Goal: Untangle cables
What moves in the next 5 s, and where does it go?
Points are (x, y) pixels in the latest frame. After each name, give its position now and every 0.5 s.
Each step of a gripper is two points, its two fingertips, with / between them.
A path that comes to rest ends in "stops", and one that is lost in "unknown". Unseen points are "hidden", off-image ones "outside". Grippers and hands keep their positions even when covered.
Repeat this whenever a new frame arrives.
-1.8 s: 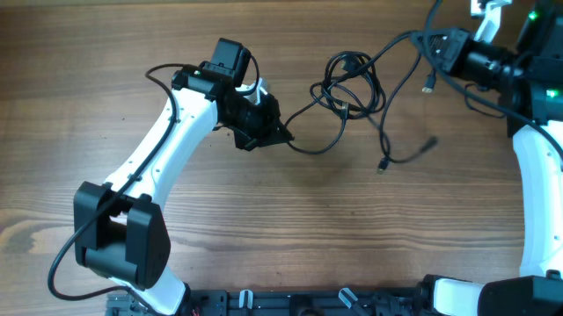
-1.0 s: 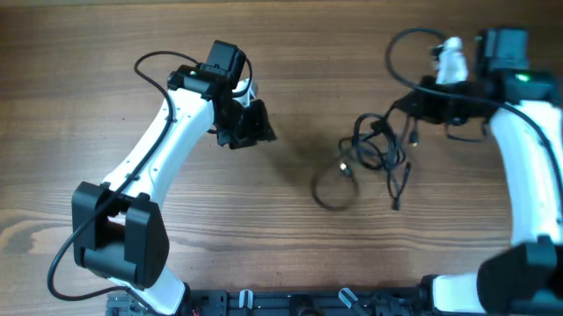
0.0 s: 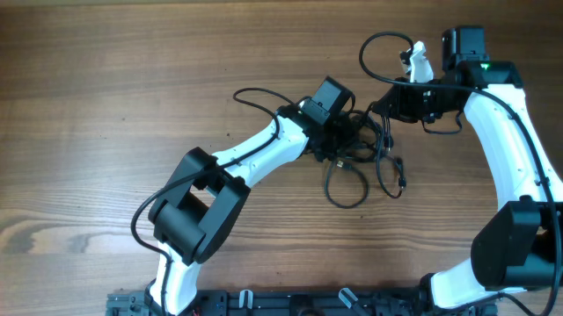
black cable with small plugs: (371, 154) (371, 155) (372, 155) (373, 154) (374, 154) (376, 156) (382, 154) (391, 151) (391, 151) (388, 144) (372, 109)
black cable with silver USB plug: (359, 163) (366, 168) (369, 169) (369, 167) (370, 167) (375, 169) (376, 163) (375, 156) (375, 156) (371, 150) (366, 116)
robot's left gripper: (348, 148)/(358, 141) (351, 148)/(360, 141) (346, 147)/(351, 143) (360, 159)/(369, 151) (350, 152)/(357, 142) (355, 163)/(359, 156) (325, 161)/(326, 161) (319, 108)/(341, 105) (334, 129)/(348, 131) (339, 133)/(339, 133) (355, 92)/(355, 92)
robot's right gripper: (375, 109)/(376, 109) (375, 109)/(376, 109) (375, 108)/(376, 109) (375, 108)/(376, 108) (375, 108)/(376, 108) (373, 107)/(378, 109) (364, 96)/(388, 103) (373, 92)/(399, 100) (388, 94)/(415, 105) (389, 94)/(417, 105) (382, 72)/(401, 71)

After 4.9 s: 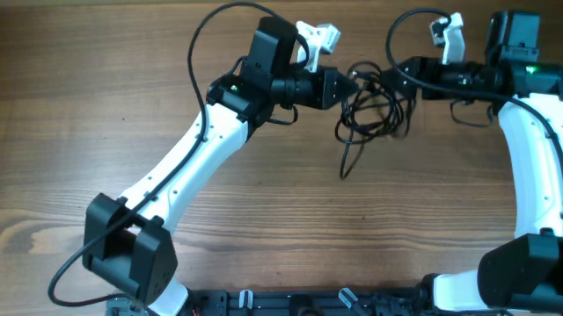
black cable with small plugs: (373, 109) (368, 108) (361, 107) (355, 106) (352, 106) (351, 106) (313, 96) (310, 81) (324, 84) (330, 96) (317, 105)
black cable with silver USB plug: (368, 116) (361, 115) (355, 114) (349, 111) (347, 111) (346, 111) (299, 106) (302, 99) (328, 104) (334, 113) (318, 119)
robot's left gripper: (354, 86)/(354, 86) (346, 85)/(346, 85) (341, 79)/(342, 79) (334, 77)/(335, 77) (334, 77)/(334, 77) (334, 76)/(334, 76) (304, 77)/(305, 77) (290, 44)/(290, 44) (301, 48)/(302, 47) (311, 54)/(311, 53) (300, 73)/(300, 73)
robot's right gripper: (383, 76)/(405, 77) (381, 82)/(393, 79) (384, 90)/(400, 95) (370, 104)/(388, 110) (365, 106)/(370, 108) (355, 109)/(355, 109) (434, 120)/(435, 120) (397, 108)/(411, 110) (355, 94)/(370, 89) (330, 91)/(331, 90) (387, 68)/(387, 68)

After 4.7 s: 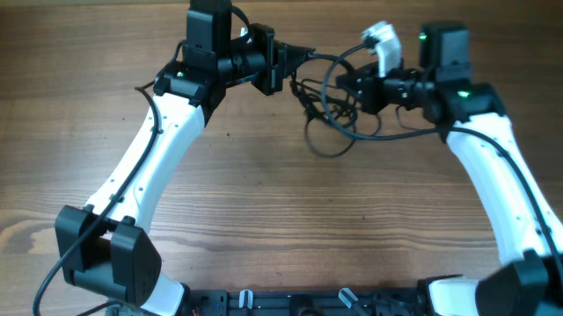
black cable with small plugs: (333, 101) (306, 107) (297, 79) (329, 104) (328, 101) (332, 111) (344, 105) (351, 111) (335, 108) (323, 112) (335, 110)
black cable with silver USB plug: (333, 116) (308, 121) (297, 98) (329, 112) (328, 109) (343, 128) (368, 105) (394, 100) (357, 120) (344, 125) (347, 115)
robot's left gripper: (310, 54)/(310, 54) (243, 85)/(243, 85) (284, 62)/(284, 62) (315, 71)/(315, 71) (316, 70)/(316, 70) (311, 68)/(311, 68) (276, 90)/(276, 90) (282, 97)/(282, 97) (284, 63)/(284, 63) (245, 88)/(256, 85) (295, 97)/(310, 97)
robot's right gripper: (341, 79)/(342, 78) (452, 57)/(452, 57) (431, 79)/(432, 79) (346, 98)/(354, 95) (320, 102)/(328, 98) (324, 90)/(324, 90) (442, 61)/(442, 61) (472, 33)/(472, 33) (358, 71)/(358, 71) (369, 101)/(378, 105) (399, 88)/(428, 102)

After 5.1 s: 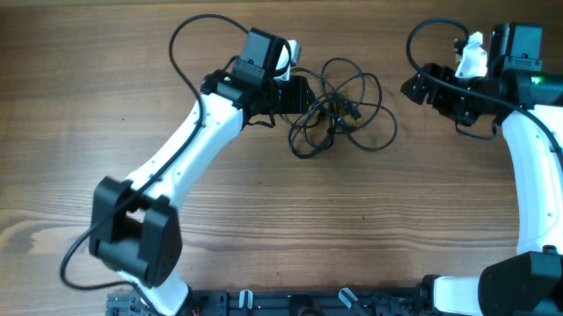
black cable with small plugs: (336, 110) (336, 110) (336, 110) (338, 106) (340, 102) (339, 95) (325, 68) (243, 60) (295, 123) (320, 187) (323, 206)
black cable with silver USB plug: (347, 114) (347, 114) (347, 114) (347, 113) (347, 112) (347, 108) (350, 86) (252, 78) (294, 141) (336, 188) (347, 198)
robot's left gripper: (297, 98)/(313, 97) (294, 101)/(320, 104) (297, 91)/(321, 99) (305, 105)/(319, 110) (314, 89)/(315, 89) (332, 63)/(332, 63) (308, 0)/(308, 0) outside (296, 89)/(297, 89) (286, 101)/(324, 104) (287, 117)/(317, 120)
robot's right gripper: (403, 88)/(433, 103) (401, 95)/(433, 110) (400, 103)/(433, 115) (399, 102)/(433, 115) (392, 99)/(425, 107) (374, 85)/(392, 87) (381, 78)/(397, 87) (393, 93)/(395, 94) (387, 85)/(399, 88) (387, 83)/(411, 91) (390, 87)/(418, 97)

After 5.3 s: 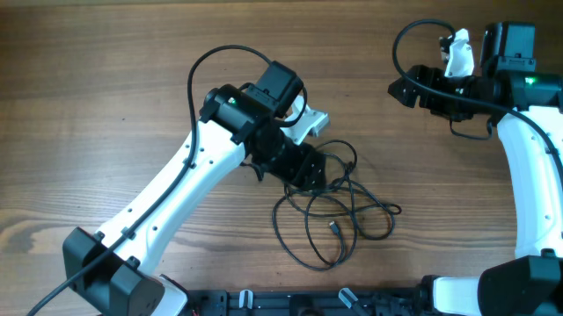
black cable with small plugs: (322, 209) (322, 209) (312, 158) (287, 129) (280, 125) (277, 125) (276, 125) (276, 125) (277, 124) (279, 124) (281, 123)
black cable with silver USB plug: (347, 198) (347, 198) (347, 194) (348, 187) stops
robot's left gripper: (298, 170)/(324, 183) (301, 194)/(321, 203) (312, 131)/(312, 131) (286, 34)/(286, 34) (266, 57)/(266, 57) (235, 45)/(235, 45) (224, 43)/(224, 43) (226, 51)/(226, 51) (230, 52)/(231, 52) (238, 50)/(238, 50) (259, 36)/(259, 36)
robot's right gripper: (390, 89)/(419, 100) (390, 89)/(420, 100) (390, 90)/(419, 100) (386, 89)/(414, 98) (365, 111)/(385, 118) (325, 138)/(342, 138) (322, 150)/(339, 149) (338, 172)/(357, 174) (333, 169)/(351, 170) (328, 167)/(344, 167) (320, 156)/(335, 158)

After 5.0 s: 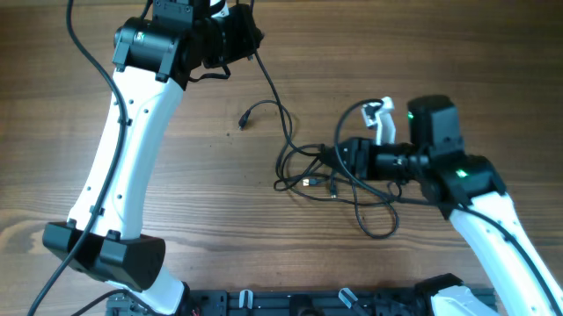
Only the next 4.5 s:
black cable with small plugs: (281, 123) (281, 123) (286, 123) (288, 108) (285, 107) (292, 107) (329, 107) (335, 67) (412, 58) (501, 73)
black cable with silver USB plug: (348, 186) (348, 186) (360, 179) (363, 183) (357, 188) stops
robot's left gripper: (259, 36)/(259, 36) (260, 35)/(260, 35) (254, 32)/(254, 32) outside outside outside (181, 31)/outside (185, 54)/(226, 24) stops
robot's right gripper: (320, 156)/(335, 158) (284, 162)/(296, 164) (345, 154)/(345, 154) (342, 163)/(365, 167) (327, 114)/(358, 86) (289, 76)/(302, 59) (333, 51)/(334, 51) outside outside outside

